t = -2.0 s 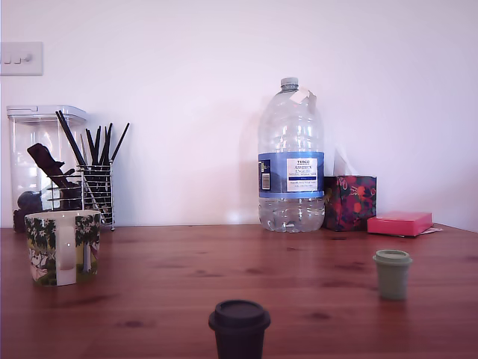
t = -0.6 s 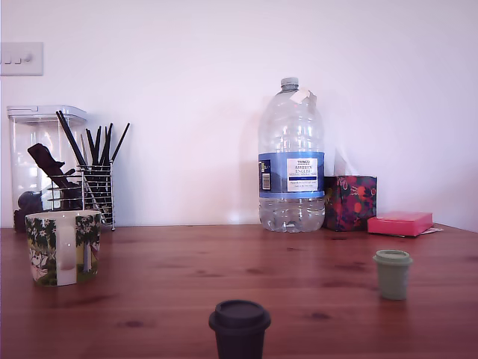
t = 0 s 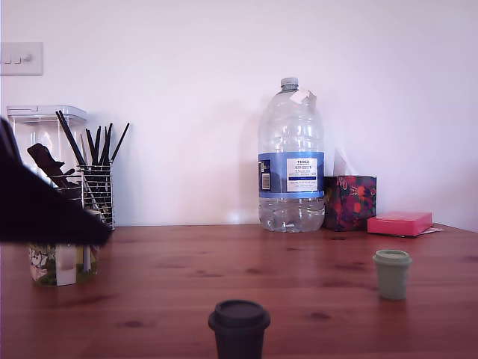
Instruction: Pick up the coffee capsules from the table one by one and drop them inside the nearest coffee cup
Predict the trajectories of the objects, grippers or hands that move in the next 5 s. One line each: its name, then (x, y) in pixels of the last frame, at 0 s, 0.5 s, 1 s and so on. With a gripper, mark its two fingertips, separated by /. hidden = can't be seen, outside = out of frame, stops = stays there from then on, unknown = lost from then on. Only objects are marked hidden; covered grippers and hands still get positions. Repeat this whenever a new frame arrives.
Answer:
black coffee capsule: (240, 338) (240, 338) (240, 338) (240, 338) (240, 338) (225, 324) (188, 289) (152, 254) (115, 219) (79, 184) (52, 168)
gripper: (96, 202)/(96, 202) (108, 282)/(109, 283) (162, 260)/(183, 279) (207, 276)/(241, 302) (240, 332)/outside (243, 352)/outside (248, 358)/outside (275, 277)/(295, 284) (169, 201)/(182, 204) (57, 180)/(73, 182) (54, 168)/(70, 169)

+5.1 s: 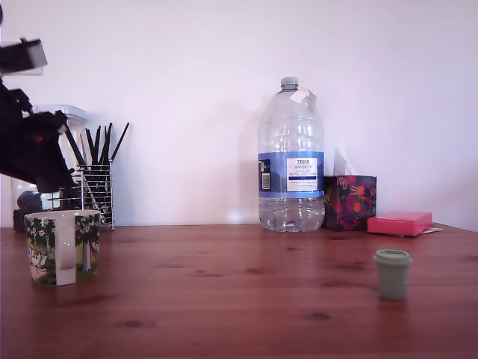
black coffee capsule: (52, 174) (57, 188) hidden hidden hidden hidden hidden hidden hidden hidden hidden
gripper: (51, 174)/(68, 175) (55, 199)/(71, 200) (44, 198)/(81, 200) (64, 165)/(87, 165) (169, 140)/(169, 140) (249, 138)/(249, 137) (230, 166)/(230, 166) (259, 241)/(259, 241) (265, 237)/(297, 238) (299, 244)/(359, 245) (335, 260)/(400, 264)

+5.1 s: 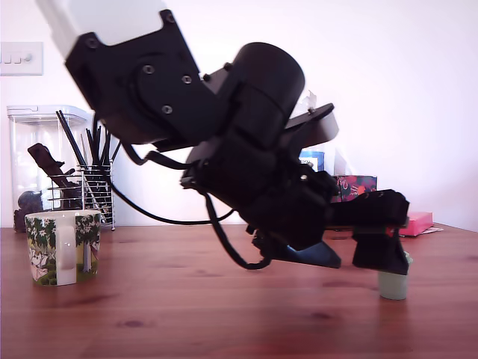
green coffee capsule: (393, 274) (393, 274) (393, 274) (393, 274) (393, 274) (393, 273) (393, 272) (393, 272) (385, 258) (350, 208) (271, 180)
gripper: (338, 263)/(403, 268) (358, 264)/(425, 266) (362, 282)/(430, 287) (375, 283)/(413, 285) (382, 283)/(405, 285) (383, 282)/(404, 284) (383, 282)/(404, 284) (381, 281)/(402, 283) (378, 276)/(399, 278) (330, 208)/(348, 206) (231, 184)/(246, 182)

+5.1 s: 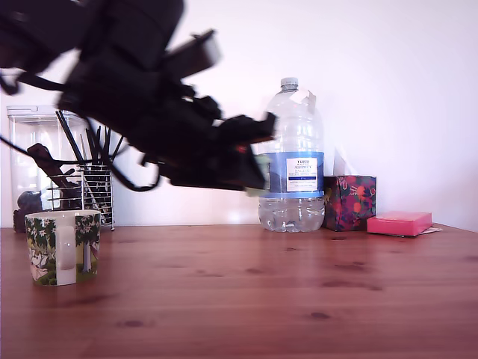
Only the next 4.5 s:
green coffee capsule: (255, 175) (111, 146) (57, 148) (28, 154) (41, 168) (58, 181) (58, 182) (55, 187) hidden hidden
gripper: (212, 182)/(227, 181) (108, 158)/(124, 156) (16, 157)/(34, 156) (21, 159)/(39, 157) (34, 164)/(51, 163) (47, 188)/(62, 187) (45, 192)/(61, 190) (42, 195)/(71, 192) (42, 191)/(77, 187) (47, 101)/(49, 101)

